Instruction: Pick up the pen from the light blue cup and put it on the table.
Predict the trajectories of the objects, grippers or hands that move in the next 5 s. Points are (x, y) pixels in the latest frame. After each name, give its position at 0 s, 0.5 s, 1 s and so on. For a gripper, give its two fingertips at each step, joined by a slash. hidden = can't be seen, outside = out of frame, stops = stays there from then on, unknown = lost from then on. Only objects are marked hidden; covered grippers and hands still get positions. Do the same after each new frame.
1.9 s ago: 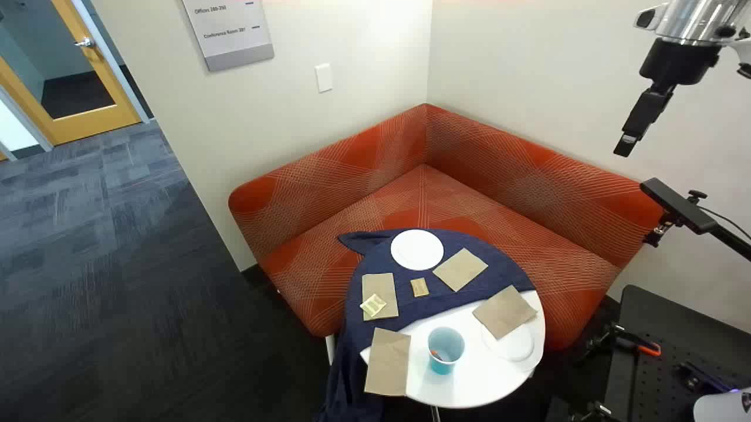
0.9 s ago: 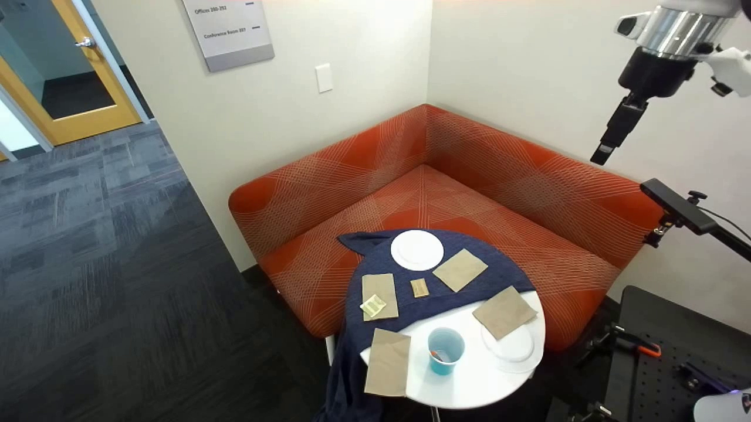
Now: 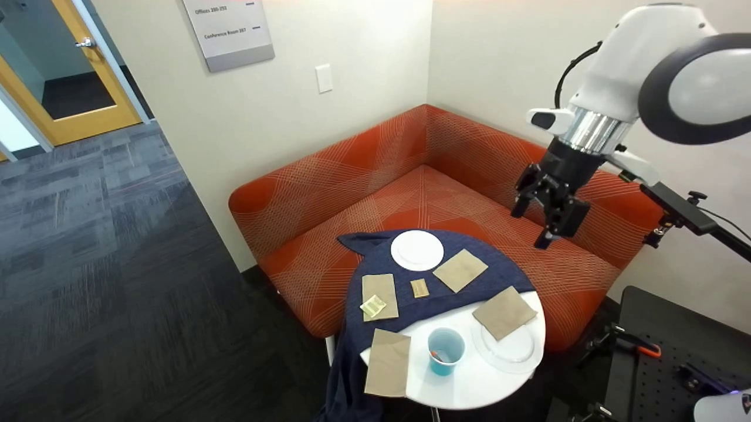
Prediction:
gripper: (515, 215)/(537, 243) (501, 238)/(531, 266) (497, 242)/(529, 269) (483, 268)/(523, 293) (473, 281)/(514, 305) (463, 288)/(499, 316) (456, 310)/(492, 338) (444, 322)/(478, 350) (441, 324)/(475, 352) (441, 329)/(468, 351) (441, 332)/(463, 350)

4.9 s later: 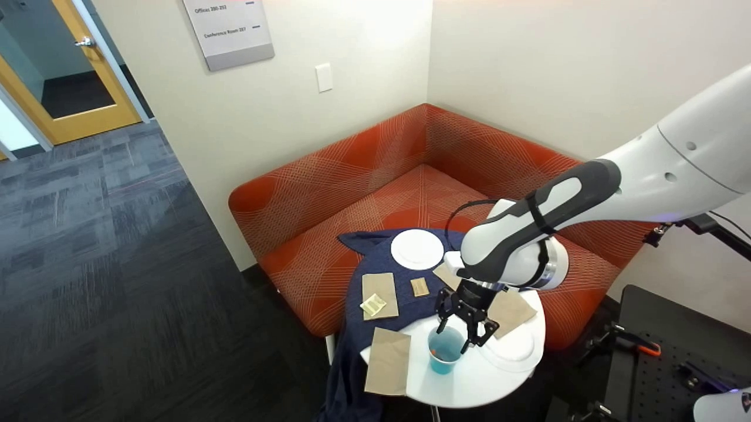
orange-capped pen: (439, 358) (439, 358) (439, 358) (439, 358) (438, 358) (439, 359) (437, 355) (438, 342) (446, 318) (450, 291) (453, 267)
gripper: (441, 332)/(463, 350) (439, 334)/(457, 348) (436, 338)/(451, 349) (434, 342)/(449, 352) (431, 347)/(446, 357) (436, 351)/(440, 354) (433, 344)/(437, 347) (430, 330)/(434, 333) (444, 309)/(448, 313) (452, 277)/(457, 281) (451, 258)/(454, 262)

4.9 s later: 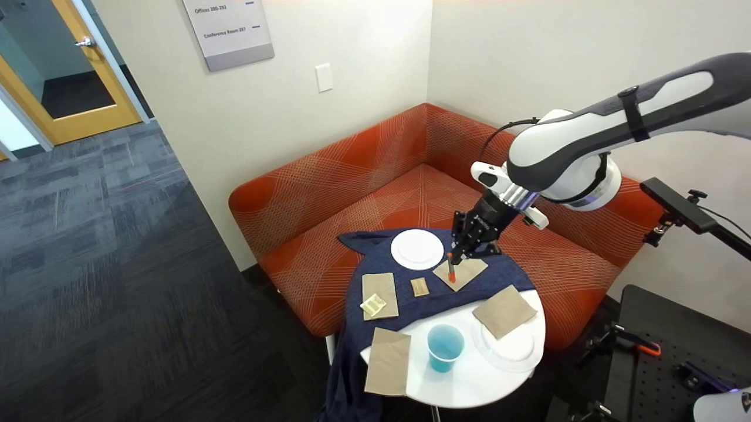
orange-capped pen: (452, 267) (458, 266) (468, 262) (479, 256) (487, 256) (490, 254) (493, 255) (495, 261) (494, 268) (494, 275) (491, 282)
gripper: (451, 260)/(454, 263) (454, 258)/(456, 262) (466, 257)/(469, 260) (475, 250)/(477, 254) (484, 251)/(487, 253) (484, 250)/(487, 253) (487, 251)/(490, 254) (491, 254)/(494, 256) (493, 259)/(496, 262) (492, 267)/(495, 270) (483, 260)/(499, 274)

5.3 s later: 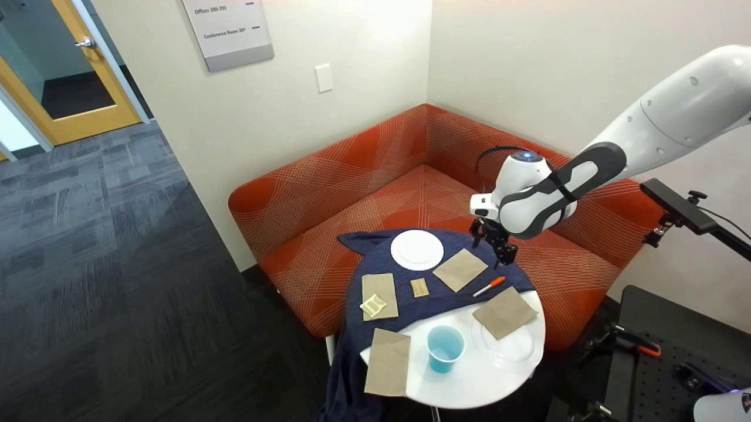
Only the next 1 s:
gripper: (475, 247)/(496, 266) (468, 224)/(490, 245) (481, 203)/(505, 224)

